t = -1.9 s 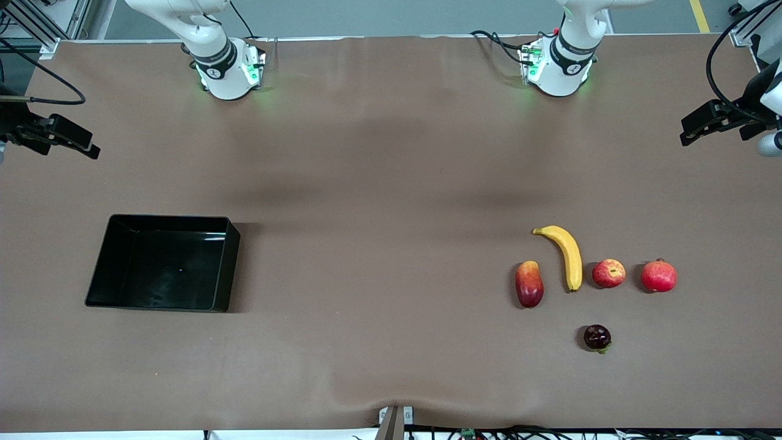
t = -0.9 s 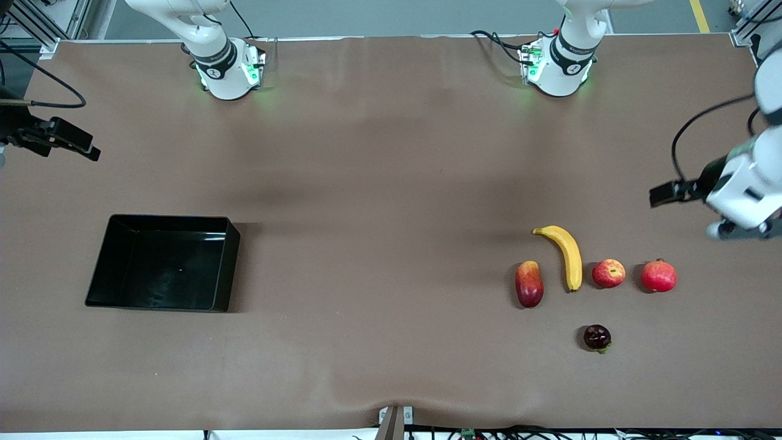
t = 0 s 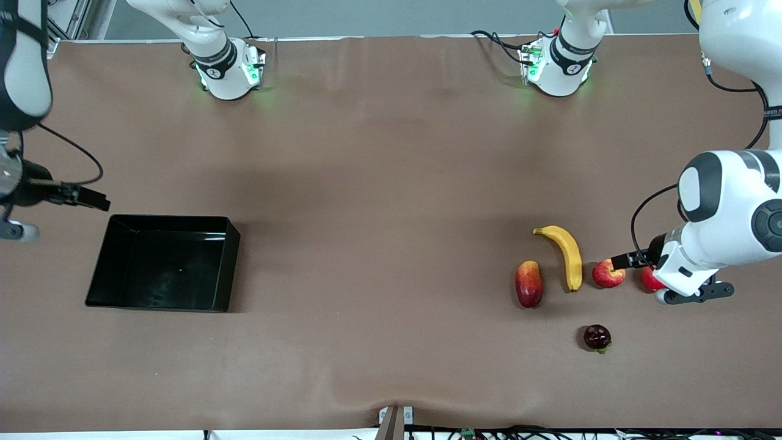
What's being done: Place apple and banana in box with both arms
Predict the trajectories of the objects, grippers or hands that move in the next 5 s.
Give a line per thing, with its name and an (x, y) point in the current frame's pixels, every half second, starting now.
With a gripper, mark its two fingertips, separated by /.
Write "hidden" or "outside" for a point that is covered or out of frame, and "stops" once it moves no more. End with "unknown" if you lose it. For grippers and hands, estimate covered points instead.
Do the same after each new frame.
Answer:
black box: (164, 263) (164, 263) (164, 263) (164, 263) (165, 265) (167, 266) (213, 265) (314, 249) (366, 236) (396, 227) (418, 220)
red apple: (608, 273) (608, 273) (608, 273) (608, 273) (608, 273) (608, 273) (610, 272) (621, 258) (594, 242) (551, 226) (511, 216)
robot's left gripper: (616, 266)/(654, 259) (611, 271)/(647, 265) (610, 273)/(645, 267) (604, 274)/(637, 267) (600, 274)/(633, 268) (596, 277)/(626, 272) (597, 278)/(623, 273) (612, 263)/(639, 258) (598, 244)/(627, 240) (555, 234)/(584, 227) (492, 222)/(519, 211)
robot's right gripper: (64, 201)/(106, 207) (81, 243)/(119, 246) (83, 265)/(117, 268) (90, 266)/(122, 268) (100, 265)/(119, 266) (113, 270)/(114, 270) (157, 274)/(158, 274) (258, 259)/(259, 259) (333, 221)/(334, 221) (359, 214)/(360, 214) (354, 211)/(371, 213)

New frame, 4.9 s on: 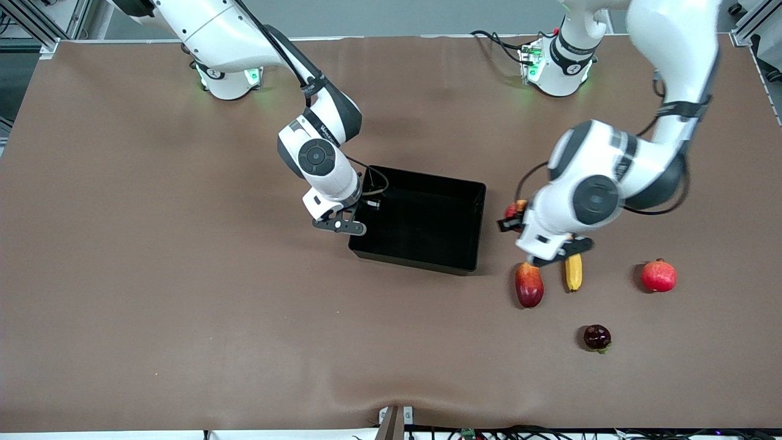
red apple: (520, 215) (489, 218) (457, 222) (445, 224) (445, 224) (445, 224) (445, 224) (445, 224) (445, 224) (445, 224) hidden
yellow banana: (566, 253) (566, 253) (566, 253) (566, 253) (566, 253) (566, 253) (566, 253) (565, 253) (560, 251) (530, 244) (465, 226)
robot's left gripper: (506, 223)/(534, 213) (462, 225)/(486, 211) (441, 229)/(463, 215) (433, 233)/(455, 218) (454, 240)/(484, 221) (545, 246)/(579, 229) (556, 260)/(585, 245) (557, 258)/(584, 243) (563, 253)/(575, 247) (531, 240)/(544, 233) (458, 227)/(471, 220)
robot's right gripper: (357, 212)/(368, 213) (345, 213)/(376, 217) (308, 236)/(341, 240) (280, 253)/(313, 253) (205, 253)/(242, 252) (132, 228)/(172, 228) (93, 187)/(139, 186) (63, 163)/(111, 165) (54, 152)/(102, 155) (52, 152)/(100, 155) (47, 150)/(95, 154)

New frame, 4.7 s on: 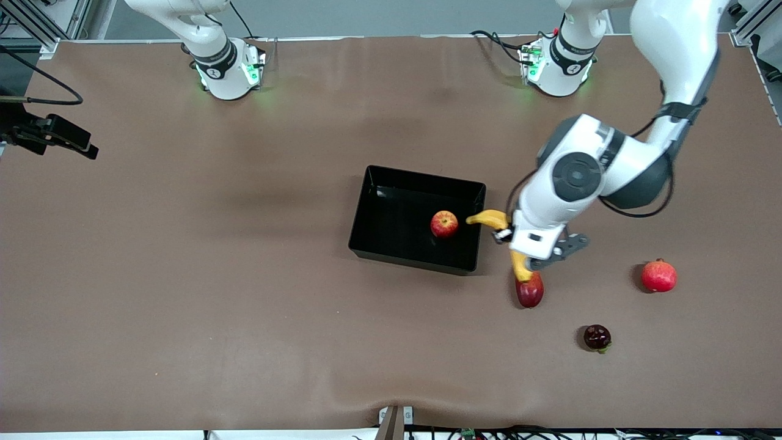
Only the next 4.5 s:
yellow banana: (508, 238) (433, 218) (421, 217) (409, 216) (402, 215) stops
robot's left gripper: (504, 238)/(518, 231) (430, 215)/(443, 209) (414, 206)/(426, 200) (404, 213)/(415, 207) (399, 228)/(427, 215) (491, 244)/(530, 229) (618, 230)/(661, 215) (695, 199)/(742, 182) (718, 170)/(771, 155) (697, 146)/(750, 135)

